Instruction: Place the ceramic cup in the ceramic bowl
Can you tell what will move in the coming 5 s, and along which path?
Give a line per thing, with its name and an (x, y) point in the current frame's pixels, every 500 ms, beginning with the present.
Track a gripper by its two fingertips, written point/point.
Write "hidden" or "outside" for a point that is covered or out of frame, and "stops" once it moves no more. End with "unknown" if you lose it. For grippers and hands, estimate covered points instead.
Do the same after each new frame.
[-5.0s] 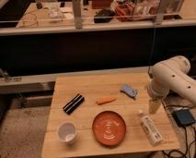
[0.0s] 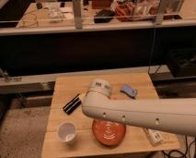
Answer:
robot's right gripper: (95, 120)/(80, 100) (91, 122)/(75, 103) (87, 123)/(70, 106) (85, 124)/(67, 108) (82, 124)/(64, 110) (80, 125)/(61, 111) (78, 125)/(59, 113) (77, 125)/(57, 114) (76, 126)/(56, 116) (75, 126)/(55, 117) (74, 126)/(54, 118)

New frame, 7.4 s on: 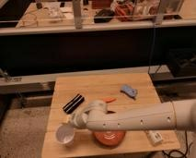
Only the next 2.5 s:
robot's right gripper: (72, 129)/(60, 125) (72, 131)/(59, 126) (75, 129)/(56, 122) (75, 128)/(56, 122) (78, 126)/(57, 128) (79, 128)/(58, 135)

